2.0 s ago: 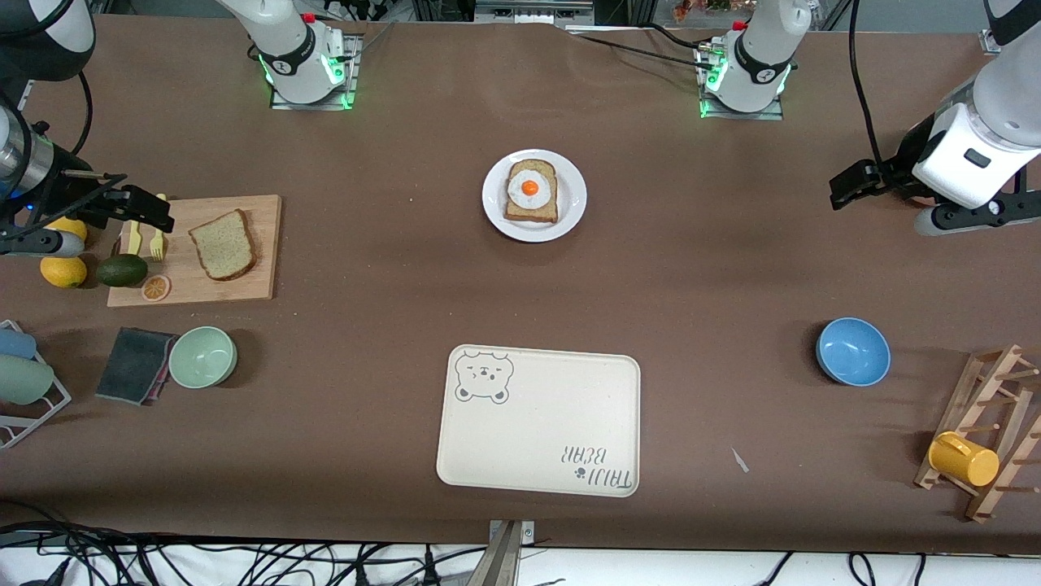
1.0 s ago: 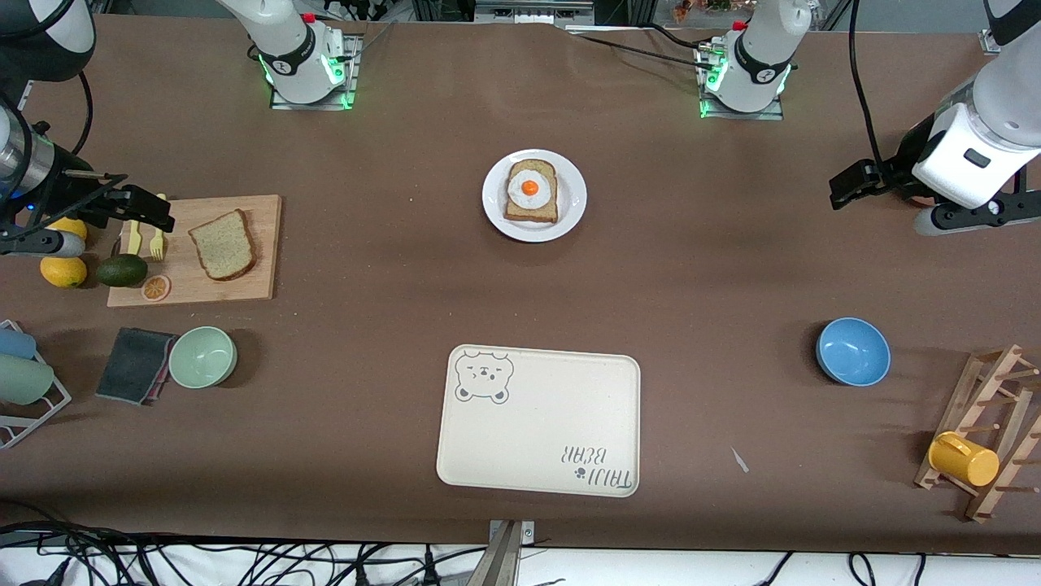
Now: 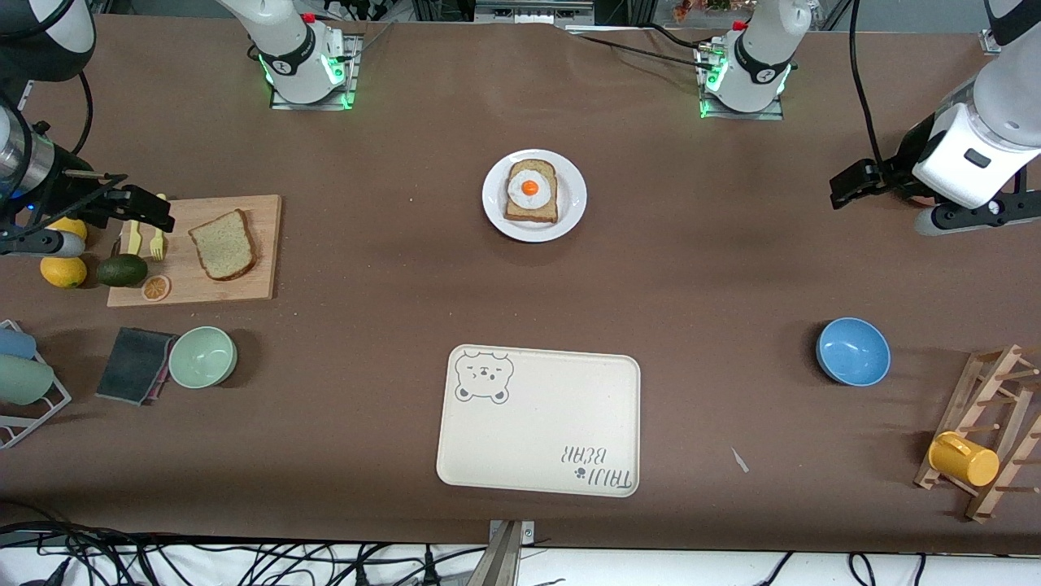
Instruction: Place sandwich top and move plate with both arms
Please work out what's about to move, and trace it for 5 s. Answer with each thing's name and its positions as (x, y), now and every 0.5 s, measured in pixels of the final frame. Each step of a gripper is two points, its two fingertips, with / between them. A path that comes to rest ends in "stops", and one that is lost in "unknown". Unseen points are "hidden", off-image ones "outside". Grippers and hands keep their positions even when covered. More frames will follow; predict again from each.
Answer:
robot's right gripper: (109, 222)/(169, 226) (109, 222)/(169, 226) (109, 222)/(170, 226) (145, 248)/(204, 246) (199, 254)/(249, 250) (213, 243)/(259, 237) (223, 250)/(260, 244) (237, 249)/(250, 247) (242, 248)/(246, 248) (243, 242)/(247, 241) (311, 226)/(315, 226)

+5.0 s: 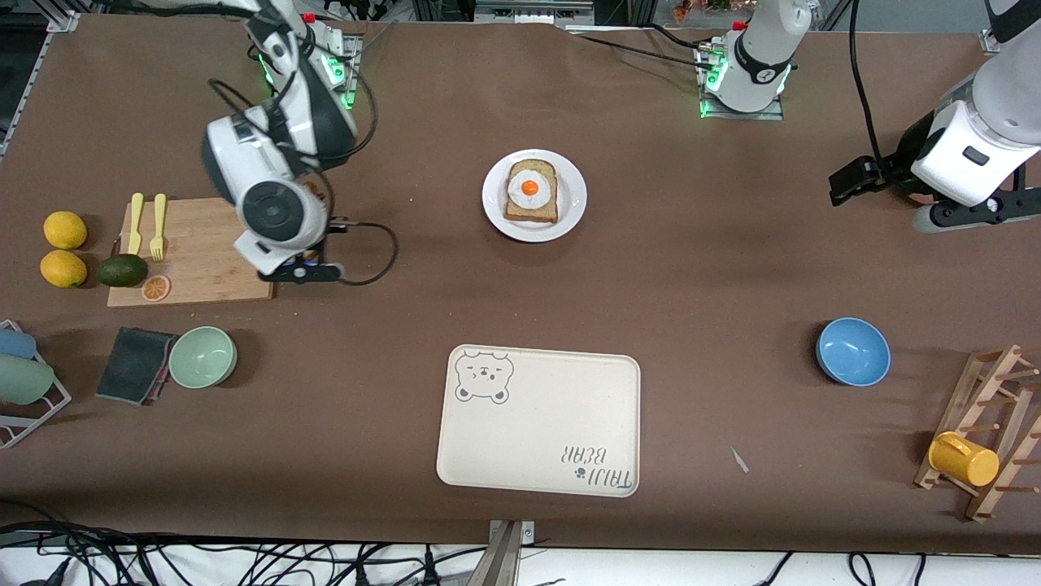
robot's left gripper: (834, 198)/(898, 189) (834, 198)/(898, 189) (834, 198)/(899, 189) (852, 205)/(915, 194) (857, 209)/(918, 197) (835, 205)/(894, 194) (781, 202)/(828, 193) (731, 213)/(764, 204) (677, 229)/(704, 225) (630, 221)/(652, 225) (617, 212)/(637, 222)
robot's right gripper: (308, 227)/(311, 227) (434, 195)/(438, 195) (519, 195)/(522, 195) (541, 190)/(545, 190) (543, 191)/(572, 192) (530, 204)/(575, 207) (475, 209)/(526, 211) (384, 221)/(439, 223) (239, 219)/(296, 223) (141, 203)/(200, 209) (120, 206)/(183, 205)

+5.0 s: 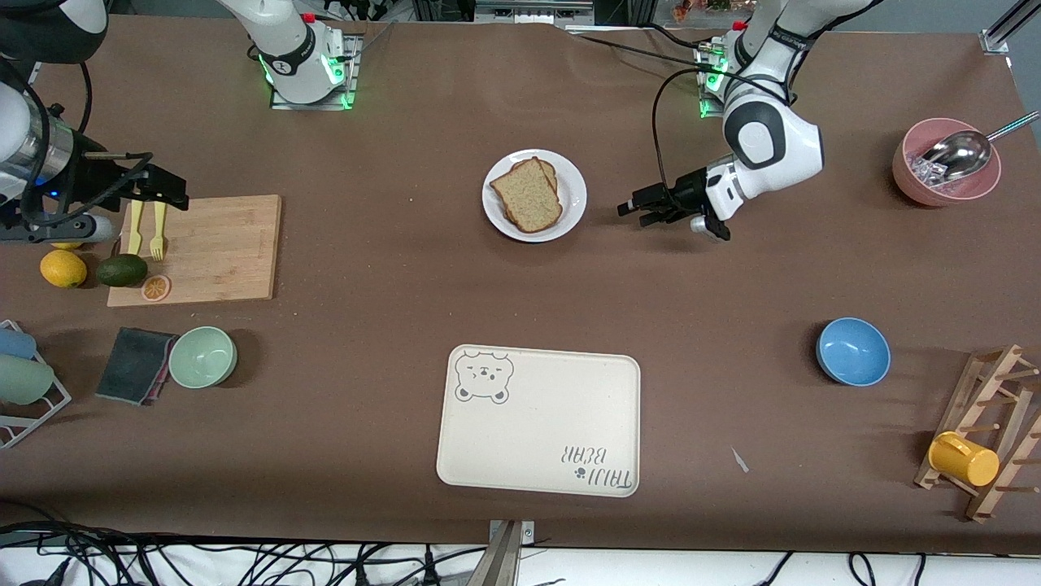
plain bread slice: (527, 195) (527, 195) (527, 195) (527, 195) (527, 195) (527, 195) (527, 195) (527, 196) (530, 201) (536, 219) (541, 249)
white plate: (534, 195) (534, 195) (534, 195) (534, 195) (534, 195) (534, 195) (534, 195) (534, 196) (537, 201) (543, 218) (549, 247)
bread slice with fried egg: (530, 192) (530, 192) (530, 192) (530, 192) (530, 192) (530, 192) (530, 192) (530, 192) (534, 198) (540, 215) (545, 243)
robot's left gripper: (618, 212)/(638, 222) (589, 195)/(612, 205) (574, 188)/(594, 198) (568, 189)/(586, 198) (565, 190)/(576, 196) (566, 191)/(574, 195) (568, 192)/(573, 195) (568, 194)/(569, 195) (571, 199)/(573, 200) (580, 214)/(581, 215) (586, 239)/(587, 240)
robot's right gripper: (121, 206)/(183, 204) (103, 222)/(167, 221) stops

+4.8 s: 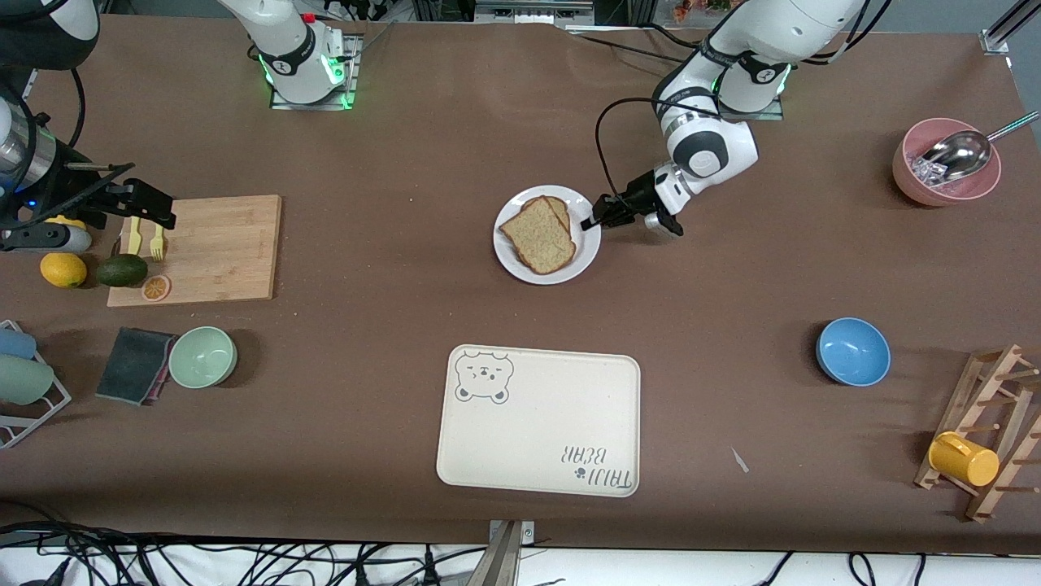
plain bread slice: (538, 236) (545, 273) (557, 335) (566, 396) (551, 413) (546, 419) (548, 424) stops
white plate: (547, 234) (553, 272) (565, 330) (571, 389) (556, 406) (551, 411) (552, 416) stops
bread slice with fried egg: (543, 231) (549, 267) (559, 325) (564, 385) (550, 401) (546, 406) (547, 411) stops
robot's left gripper: (582, 229)/(583, 230) (591, 260)/(592, 261) (599, 308)/(600, 308) (604, 366)/(605, 365) (585, 381)/(585, 381) (579, 387)/(580, 387) (583, 392)/(584, 391) (587, 397)/(599, 390) (598, 390)/(616, 378) (618, 390)/(636, 375) (642, 394)/(659, 378)

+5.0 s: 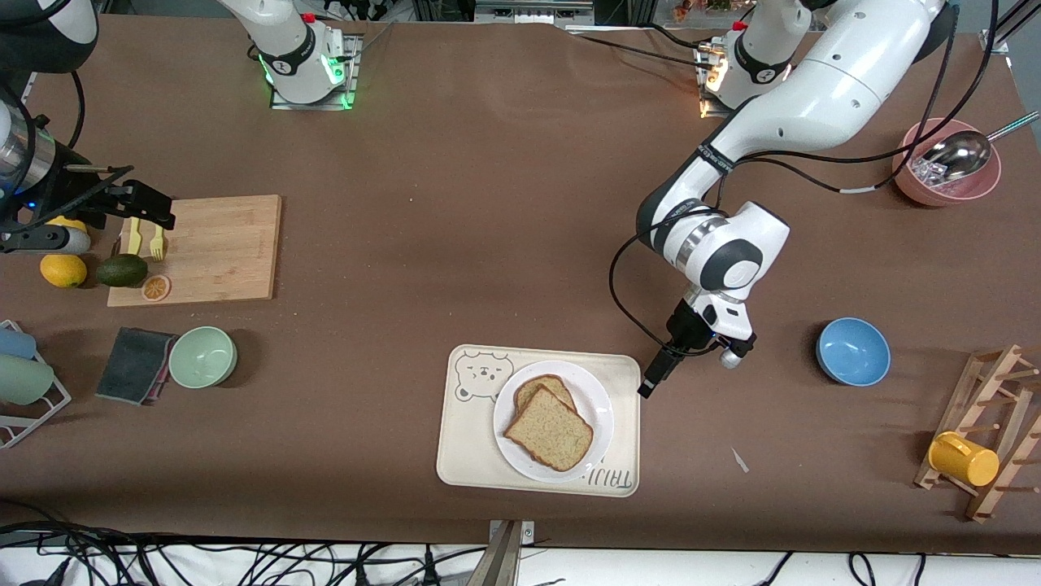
robot's left gripper: (642, 395)/(658, 378) (662, 401)/(677, 384) (689, 422)/(697, 403) (693, 394)/(708, 377) (730, 357)/(759, 338) (808, 302)/(852, 282) (870, 240)/(922, 218) (872, 175)/(935, 158) (871, 169)/(935, 164) (871, 172)/(934, 167) (858, 175)/(920, 173)

